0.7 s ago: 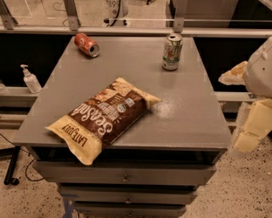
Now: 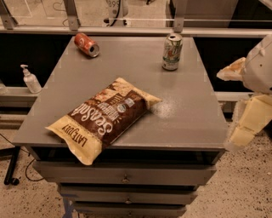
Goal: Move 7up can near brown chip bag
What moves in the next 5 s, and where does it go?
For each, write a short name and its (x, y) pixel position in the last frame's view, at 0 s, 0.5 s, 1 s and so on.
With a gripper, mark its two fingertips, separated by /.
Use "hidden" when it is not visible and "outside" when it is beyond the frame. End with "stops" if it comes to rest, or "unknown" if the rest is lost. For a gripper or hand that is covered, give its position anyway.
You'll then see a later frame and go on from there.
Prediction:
green and white 7up can: (172, 52) (172, 52) (172, 52) (172, 52) (172, 52) (172, 52) (172, 52) (171, 53) (167, 54) (170, 68) (171, 84)
robot gripper with yellow fingers: (230, 148)/(218, 75) (214, 118)/(214, 56) (198, 92)/(209, 41) (185, 72)/(203, 30) (176, 62)/(197, 30) (168, 58)/(188, 33) (164, 55)/(177, 37) (162, 52)/(169, 40) (161, 52)/(167, 41) (164, 67)/(168, 54) (166, 84)/(168, 69)

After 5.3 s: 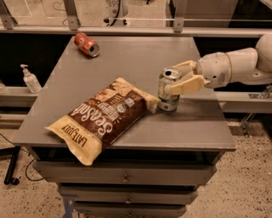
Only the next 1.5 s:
green and white 7up can: (170, 89) (167, 93) (164, 94) (167, 95)
brown chip bag: (103, 118) (99, 117) stops
robot gripper with yellow fingers: (165, 89)/(166, 72) (163, 96)/(163, 77) (161, 98)/(160, 78) (174, 113)/(161, 70)

